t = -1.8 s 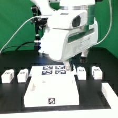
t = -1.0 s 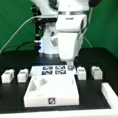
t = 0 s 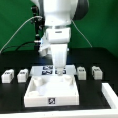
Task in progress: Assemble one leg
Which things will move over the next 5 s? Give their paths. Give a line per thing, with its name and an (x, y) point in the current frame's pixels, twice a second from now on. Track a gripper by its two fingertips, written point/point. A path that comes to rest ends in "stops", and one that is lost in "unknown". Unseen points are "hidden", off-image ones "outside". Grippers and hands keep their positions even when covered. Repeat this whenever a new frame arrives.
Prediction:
white square tabletop: (52, 90) (51, 90) (51, 90) (56, 91) (65, 92) (75, 94) (81, 98) stops
gripper: (59, 76)/(58, 69) (54, 82)/(55, 75) (54, 79)/(54, 78) (54, 79)/(54, 78) (59, 79)/(58, 79) (79, 82)/(78, 82) (80, 86)/(80, 85) (80, 88)/(79, 83) (81, 90)/(78, 82) (80, 90)/(78, 82) (82, 79)/(85, 72)

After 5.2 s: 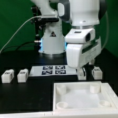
white table leg with tags: (97, 73) (97, 73) (97, 73) (97, 73) (97, 73) (97, 73) (97, 73) (98, 72) (98, 72) (97, 57) (99, 51)
gripper: (84, 76)/(92, 70) (90, 73)/(106, 69) (93, 70)/(110, 68) (91, 70)/(108, 68) (90, 69)/(105, 68) (92, 71)/(107, 70) (93, 72)/(104, 71) (96, 72)/(102, 71) (95, 71)/(102, 70) (93, 55)/(101, 54) (94, 50)/(102, 49)

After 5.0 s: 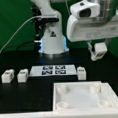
white table leg with tags: (99, 51) (97, 53) (95, 56) (98, 68) (105, 86) (106, 89) (106, 90) (106, 91) stops
gripper: (94, 50)/(102, 49) (87, 50)/(97, 49) (88, 53)/(98, 52) (92, 70)/(102, 69) (98, 83)/(108, 81) (99, 88)/(109, 86) (98, 90)/(108, 89) (95, 92)/(112, 89) (92, 92)/(114, 89) (91, 90)/(114, 86) (91, 83)/(114, 79)

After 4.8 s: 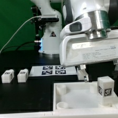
white table leg with tags: (105, 92) (105, 92) (107, 92) (106, 92) (105, 93) (103, 93) (104, 93) (105, 93) (105, 93) (105, 93) (104, 93)
gripper: (91, 82)/(114, 78) (92, 83)/(116, 78) (98, 93)/outside (100, 92)/(110, 90) (100, 92)/(110, 92) (100, 91)/(109, 94) (103, 91)/(108, 95) (99, 86)/outside (96, 86)/outside (94, 87)/(115, 84) (98, 86)/(109, 86)

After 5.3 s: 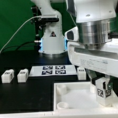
gripper: (97, 85)/(106, 88) (100, 84)/(103, 89) (97, 85)/(116, 90) (93, 88)/outside (99, 88)/(114, 88) (100, 86)/(109, 90) (105, 87)/(107, 92) (98, 87)/(117, 93) (92, 89)/(117, 89) (98, 89)/(111, 90) (100, 88)/(108, 92)

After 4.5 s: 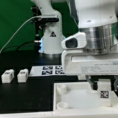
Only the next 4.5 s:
white square tabletop: (81, 98) (81, 98) (81, 98) (81, 98) (81, 98) (81, 98) (80, 98) (78, 97) (80, 98) (81, 98)
white table leg with tags: (105, 94) (105, 95) (105, 95) (105, 95) (105, 95) (105, 95) (103, 95) (101, 95) (103, 95) (105, 95)
gripper: (98, 89)/(111, 90) (100, 88)/(108, 92) (102, 87)/(103, 93) (99, 86)/(112, 95) (91, 89)/(114, 91) (94, 90)/(116, 90) (100, 89)/(111, 91) (102, 88)/(107, 94) (110, 88)/(109, 94) (109, 86)/(109, 97)

